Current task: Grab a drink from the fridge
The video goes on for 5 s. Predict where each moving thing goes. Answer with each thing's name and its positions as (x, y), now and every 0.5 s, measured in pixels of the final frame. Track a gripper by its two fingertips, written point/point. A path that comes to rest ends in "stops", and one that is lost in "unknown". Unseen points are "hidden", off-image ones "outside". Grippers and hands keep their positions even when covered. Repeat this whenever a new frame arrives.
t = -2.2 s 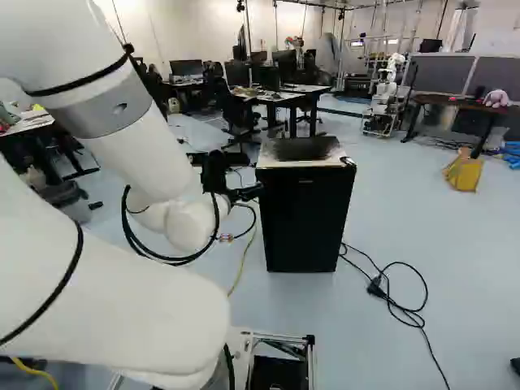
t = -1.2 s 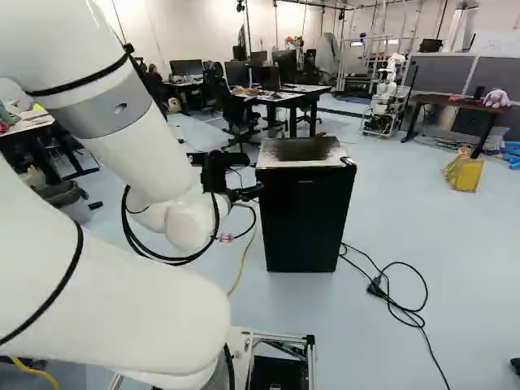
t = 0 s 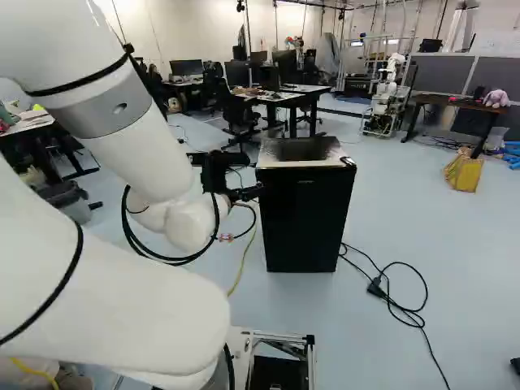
robot gripper: (262, 186)/(227, 174) (262, 186)/(226, 174) (261, 187)/(224, 174) (257, 188)/(221, 175) (252, 187)/(215, 174) (247, 184)/(210, 172) (245, 181)/(209, 170) (250, 182)/(217, 169) (257, 185)/(226, 172) (262, 187)/(233, 175) (264, 189)/(237, 176)

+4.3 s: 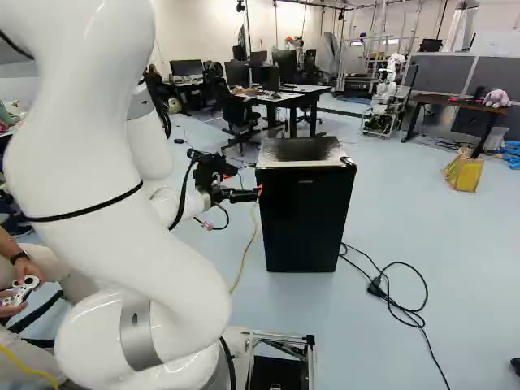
robot gripper: (262, 187)/(231, 174) (263, 188)/(235, 175) (265, 189)/(240, 177) (265, 192)/(240, 180) (265, 189)/(241, 178) (265, 187)/(243, 175) (265, 185)/(244, 172) (266, 183)/(246, 170) (267, 183)/(247, 169) (269, 183)/(249, 169) (271, 186)/(252, 170)

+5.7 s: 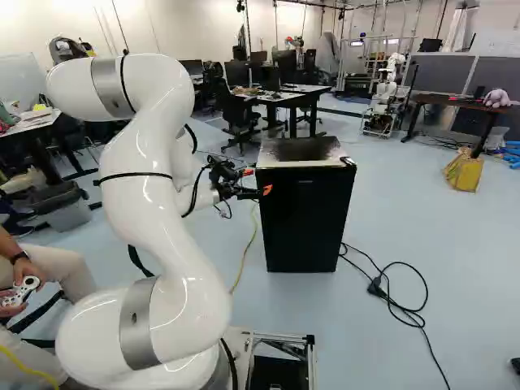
robot gripper: (271, 187)/(253, 171) (271, 187)/(253, 171) (272, 188)/(254, 171) (274, 191)/(257, 174) (276, 194)/(259, 177) (271, 198)/(253, 183) (262, 198)/(241, 184) (255, 197)/(235, 184) (254, 194)/(235, 180) (254, 192)/(235, 175) (256, 189)/(238, 173)

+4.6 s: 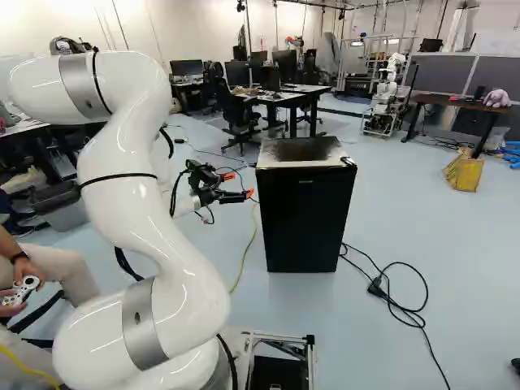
robot gripper: (253, 191)/(235, 175) (257, 189)/(239, 173) (260, 187)/(243, 171) (265, 186)/(248, 169) (269, 186)/(253, 169) (273, 187)/(257, 170) (276, 189)/(260, 172) (279, 191)/(263, 174) (282, 194)/(265, 177) (284, 196)/(267, 179) (287, 200)/(270, 182)

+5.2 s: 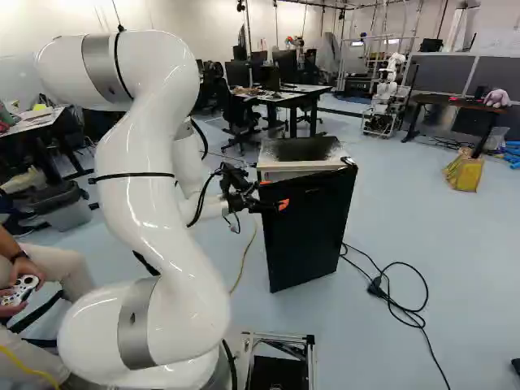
black mini fridge door: (306, 228) (307, 230) (309, 233) (313, 237) (317, 241) (323, 245) (326, 246) (331, 248) (339, 251) (350, 252) (361, 253)
robot gripper: (288, 202)/(271, 184) (292, 206)/(274, 188) (295, 212)/(277, 193) (300, 219)/(280, 199) (306, 229)/(286, 208) (314, 239)/(293, 215) (325, 245)/(306, 218) (338, 253)/(321, 222) (352, 261)/(340, 225) (371, 268)/(361, 228) (389, 272)/(383, 229)

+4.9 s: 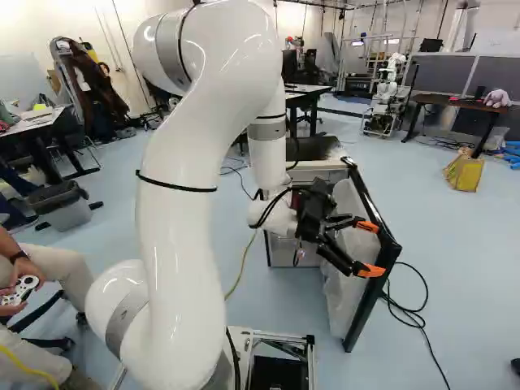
black mini fridge door: (358, 253) (370, 253) (375, 253) (380, 253) stops
robot gripper: (385, 271)/(379, 229) (403, 272)/(400, 229) (411, 273)/(406, 229) (419, 273)/(411, 229) (417, 265)/(401, 224) (403, 252)/(377, 216) (383, 239)/(351, 212) (363, 225)/(326, 208) (341, 215)/(302, 205) (323, 213)/(285, 204) (309, 212)/(271, 204)

